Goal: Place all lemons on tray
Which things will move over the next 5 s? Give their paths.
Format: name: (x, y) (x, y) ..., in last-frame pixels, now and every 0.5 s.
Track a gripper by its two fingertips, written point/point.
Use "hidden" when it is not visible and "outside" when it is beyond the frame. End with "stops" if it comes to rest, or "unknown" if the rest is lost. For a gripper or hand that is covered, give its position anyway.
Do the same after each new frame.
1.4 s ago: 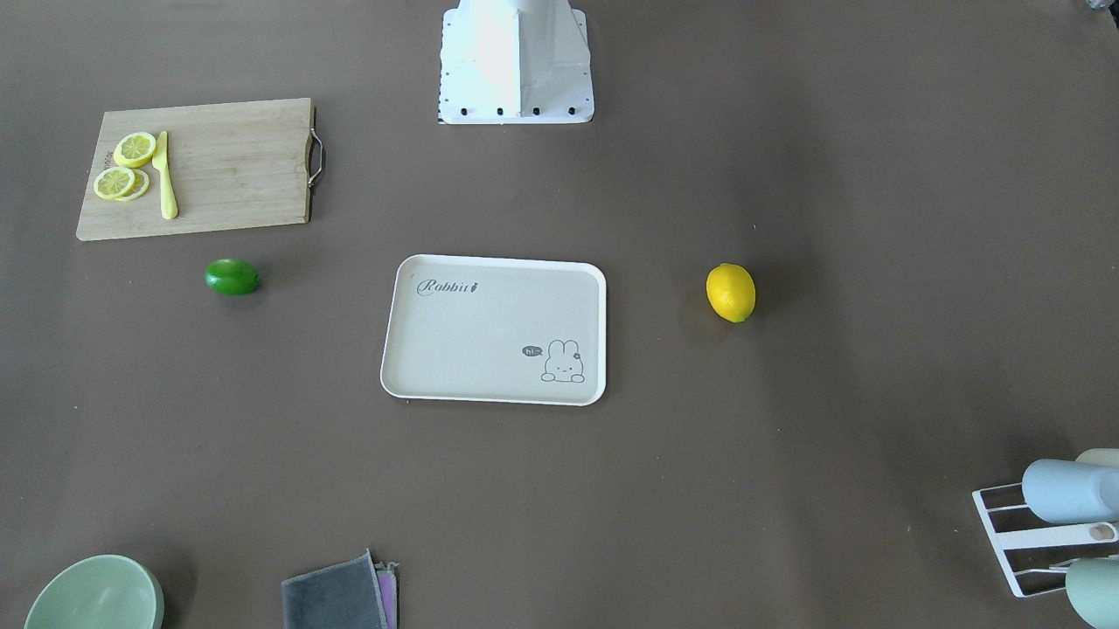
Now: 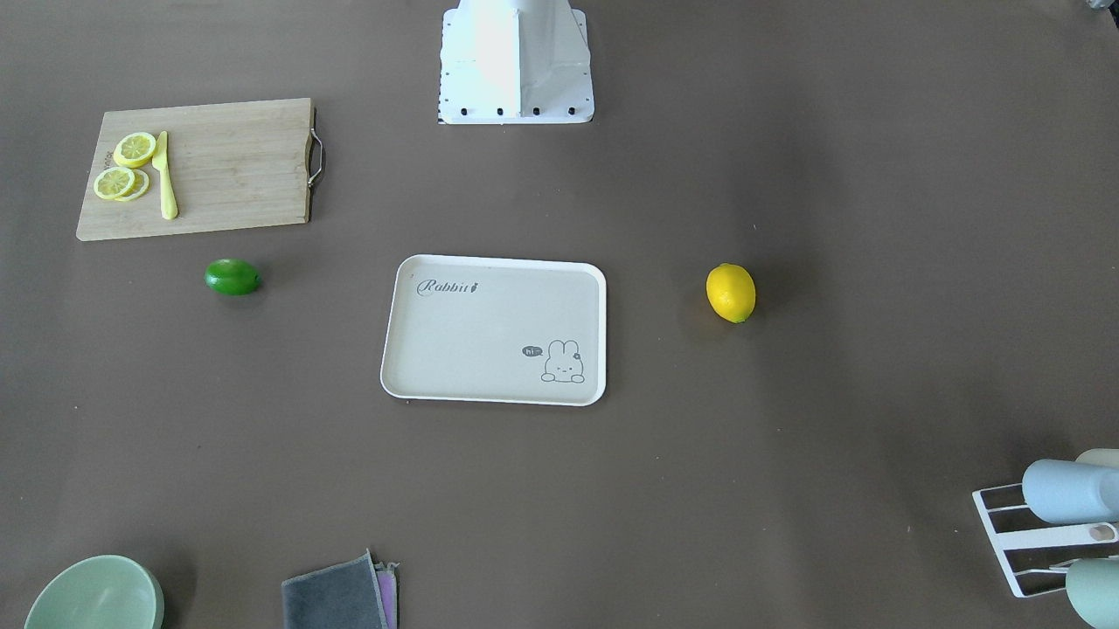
robot's left gripper: outside outside outside outside/(1102, 250) (1056, 288)/(991, 279) (981, 297)/(918, 289) (953, 301)/(891, 295) (911, 302)/(850, 297) (908, 302)/(847, 298) stops
robot's right gripper: outside outside outside outside outside (70, 299)/outside (162, 300)/(96, 313) (233, 297)/(170, 308) (260, 283)/(199, 295) (266, 275)/(206, 287) (264, 274)/(205, 285)

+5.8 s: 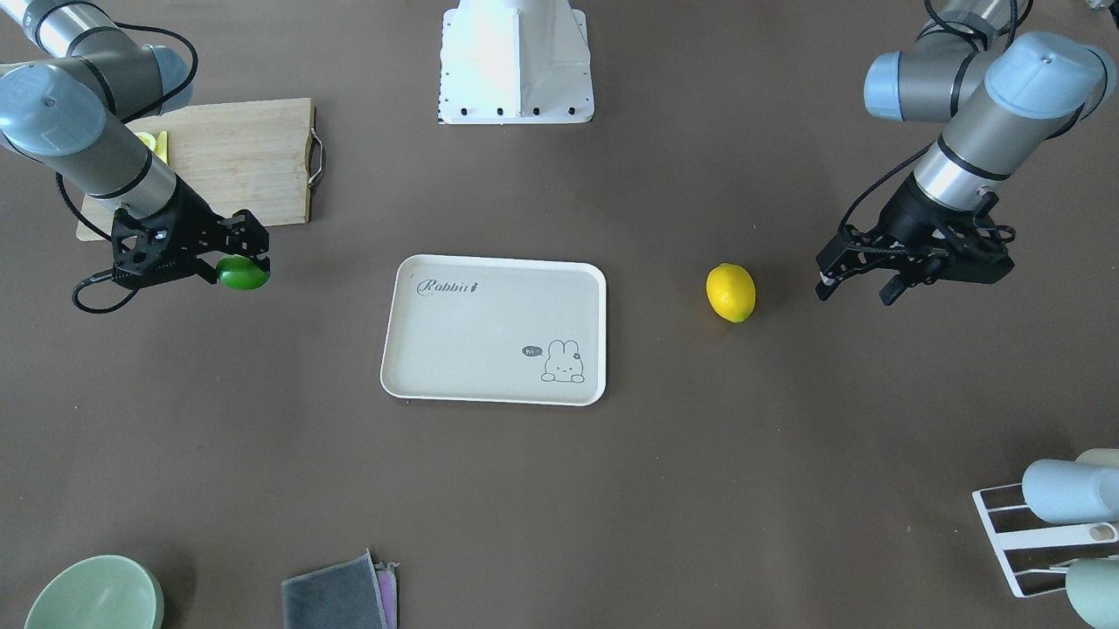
green lime: (241, 273) (253, 275) (268, 279) (302, 285) (336, 291) (367, 297) (398, 303) (425, 311) (437, 326) (436, 334) (435, 342)
yellow lemon: (731, 292) (731, 292) (731, 292) (731, 292) (731, 292) (694, 295) (655, 298) (615, 299) (576, 292) (567, 295) (558, 297)
robot's left gripper: (880, 302)/(820, 297) (853, 307)/(794, 303) (802, 300)/(744, 297) (776, 293)/(719, 290) (762, 289)/(706, 286) (740, 283)/(699, 280) (709, 282)/(666, 277) (630, 297)/(586, 293) (591, 291)/(548, 288) (579, 293)/(535, 289) (596, 301)/(536, 297)
robot's right gripper: (267, 269)/(221, 281) (278, 270)/(231, 283) (292, 275)/(245, 288) (322, 281)/(275, 294) (361, 288)/(314, 300) (380, 291)/(333, 303) (425, 291)/(379, 303) (451, 313)/(404, 323) (461, 325)/(414, 335) (464, 326)/(417, 335) (475, 315)/(415, 326)

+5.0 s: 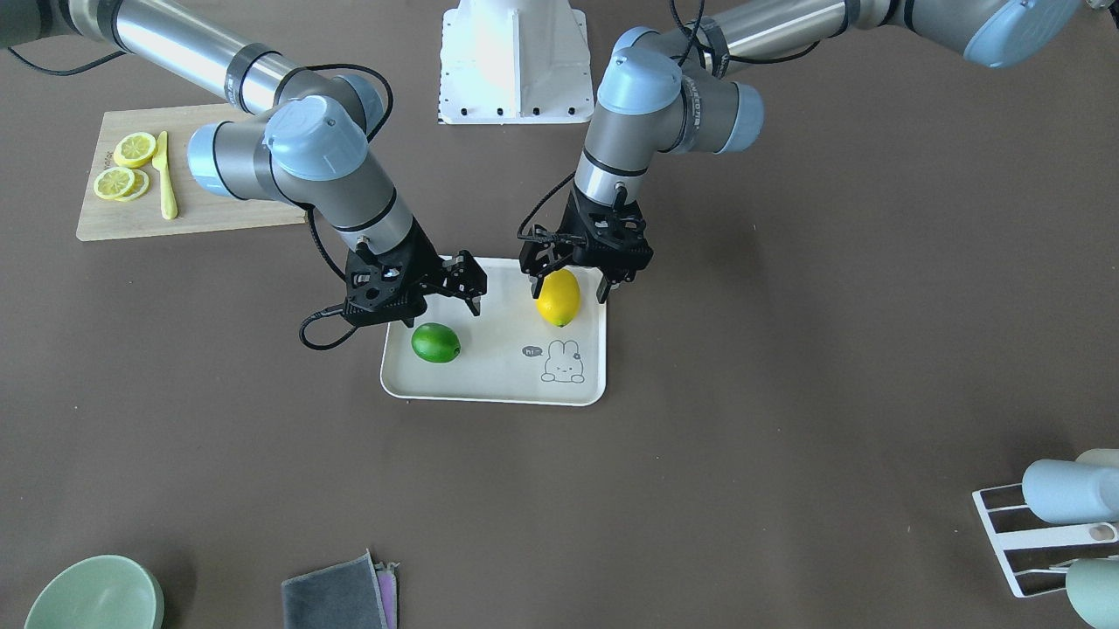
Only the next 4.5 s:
robot's left gripper: (596, 301)/(536, 297) (709, 328)/(641, 314) (878, 351)/(803, 326) (1038, 359)/(951, 332) outside/(1037, 304) outside outside stops
robot's right gripper: (475, 315)/(415, 326) (435, 289)/(366, 302) (273, 316)/(196, 337) (58, 347)/outside outside outside stops

